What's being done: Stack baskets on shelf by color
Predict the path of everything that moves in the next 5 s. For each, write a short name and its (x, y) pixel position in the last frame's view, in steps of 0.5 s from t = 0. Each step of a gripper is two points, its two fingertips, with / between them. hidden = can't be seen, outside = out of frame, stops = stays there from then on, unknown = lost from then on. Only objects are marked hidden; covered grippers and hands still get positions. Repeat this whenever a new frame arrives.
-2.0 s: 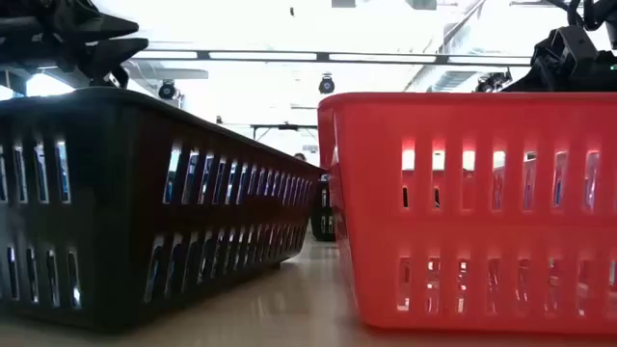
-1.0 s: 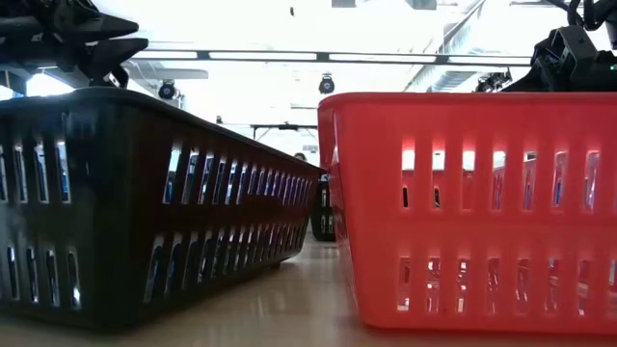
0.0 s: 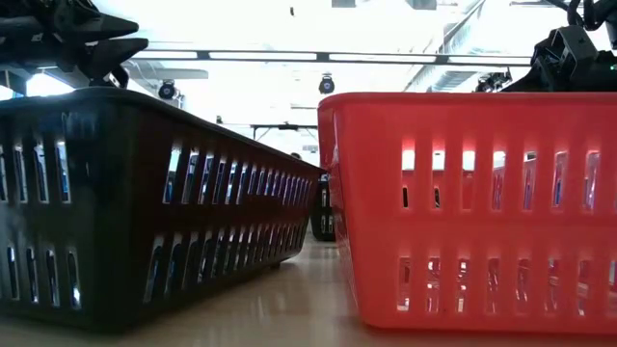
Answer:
robot's right gripper: (481, 108)/(479, 120) (481, 108)/(479, 120) (481, 107)/(479, 119) (480, 104)/(480, 121) (480, 44)/(475, 65) outside/(477, 21) outside/(440, 21) outside/(403, 15) (398, 57)/(393, 78) (383, 112)/(376, 127) (373, 168)/(368, 174)

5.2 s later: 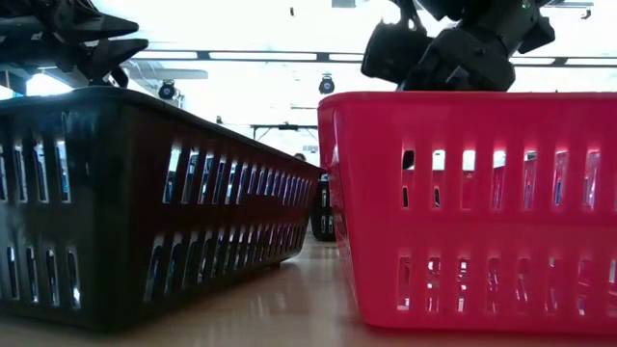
black slotted plastic basket: (378, 206) (378, 206) (381, 205) (368, 178) (344, 136) (343, 109) (357, 91) (370, 96) (379, 134) (384, 165) (384, 179)
robot's left gripper: (145, 42)/(137, 28) (145, 42)/(137, 29) (145, 43)/(137, 30) (145, 43)/(137, 30) (145, 43)/(137, 30) (145, 43)/(137, 30) (148, 46)/(141, 33) (150, 48)/(143, 35) (152, 50)/(146, 38) stops
robot's right gripper: (374, 182)/(369, 186) (379, 199)/(374, 202) (375, 205)/(375, 205) (373, 155)/(373, 155) (335, 103)/(335, 103) (335, 60)/(335, 60) (366, 41)/(366, 41) (380, 95)/(380, 95) (385, 133)/(385, 133) (385, 160)/(385, 160) (388, 174)/(388, 174)

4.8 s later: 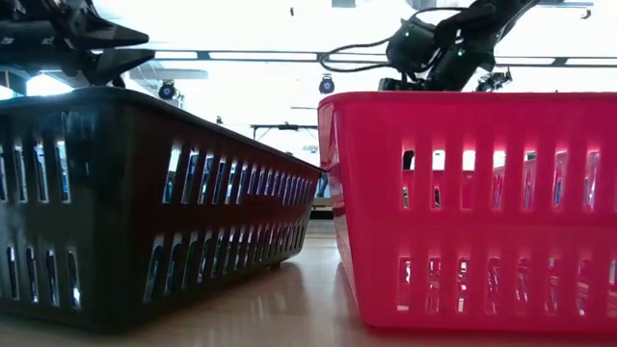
robot's left gripper: (154, 53)/(148, 41) (154, 53)/(149, 41) (154, 53)/(149, 41) (156, 55)/(151, 43) (158, 52)/(154, 39) (155, 42)/(150, 27) (141, 48)/(135, 33) (138, 48)/(129, 33) (103, 85)/(91, 68) (93, 144)/(80, 132) (91, 177)/(79, 170)
robot's right gripper: (387, 170)/(387, 170) (389, 174)/(389, 174) (391, 174)/(390, 172) (385, 152)/(384, 150) (378, 107)/(380, 107) (372, 80)/(375, 82) (377, 81)/(379, 84) (380, 86)/(382, 88) (384, 91)/(386, 93) stops

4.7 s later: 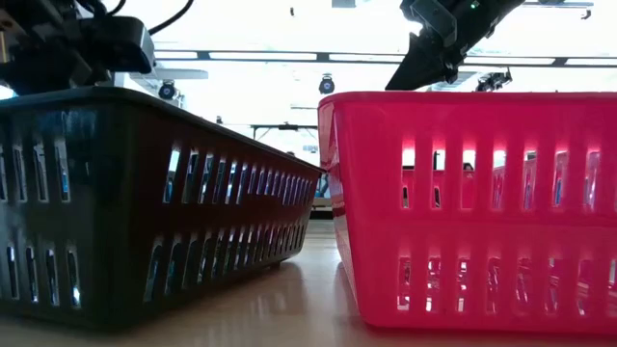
blue slotted plastic basket: (121, 209) (121, 209) (121, 209) (123, 209) (138, 200) (179, 164) (220, 127) (241, 126) (239, 157) (236, 175) (235, 179)
robot's left gripper: (90, 161)/(77, 152) (90, 181)/(78, 174) (97, 176)/(83, 171) (87, 203)/(72, 201) (109, 181)/(108, 181) (171, 112)/(170, 112) (229, 97)/(229, 97) (245, 114)/(245, 114) (247, 151)/(247, 151) (248, 164)/(248, 164) (248, 165)/(248, 165)
robot's right gripper: (386, 93)/(388, 95) (386, 92)/(387, 95) (386, 92)/(387, 95) (386, 92)/(387, 95) (385, 92)/(387, 94) (384, 88)/(385, 90) (379, 80)/(380, 82) (381, 82)/(382, 83) (381, 85)/(383, 85) stops

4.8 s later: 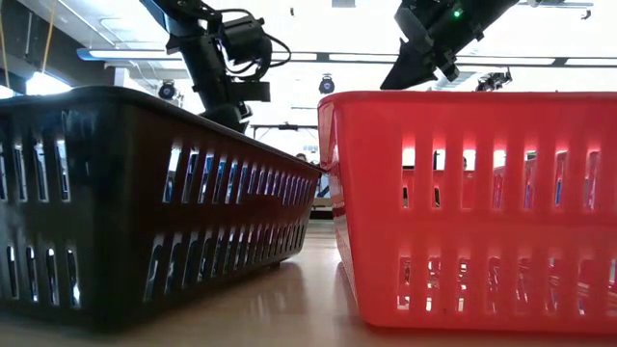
robot's left gripper: (248, 165)/(248, 165) (248, 164)/(248, 165) (247, 164)/(246, 166) (245, 145)/(245, 146) (237, 113)/(240, 108) (228, 80)/(227, 65) (162, 46)/(147, 16) (138, 40)/(115, 8) (146, 44)/(126, 15) stops
robot's right gripper: (381, 91)/(382, 92) (384, 76)/(386, 77) (390, 63)/(391, 65) (389, 63)/(391, 64) (384, 52)/(385, 55) outside outside outside outside outside/(541, 16) outside/(604, 178)

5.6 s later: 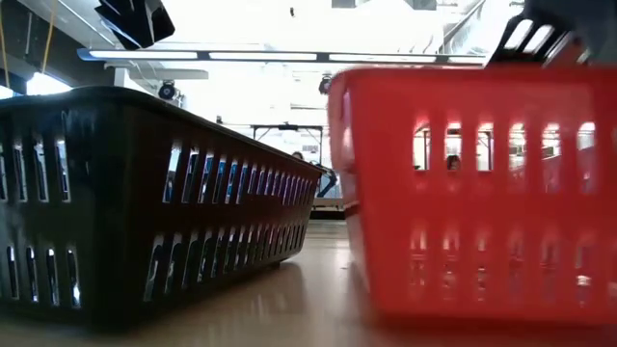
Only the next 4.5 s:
red slotted plastic basket: (506, 191) (477, 75) (386, 70) (365, 72) (352, 84) (325, 112) (316, 151) (314, 173) (313, 173) (314, 179)
robot's left gripper: (147, 44)/(127, 16) (148, 45)/(129, 16) (162, 51)/(148, 28) (179, 60)/(168, 43) (197, 75)/(193, 62) (206, 87)/(207, 76) (210, 92)/(212, 83) stops
robot's right gripper: outside outside (402, 37)/(402, 37) (388, 70)/(388, 70) (353, 75)/(353, 75) (331, 112)/(331, 112) (324, 152)/(324, 152) (321, 169)/(321, 169) stops

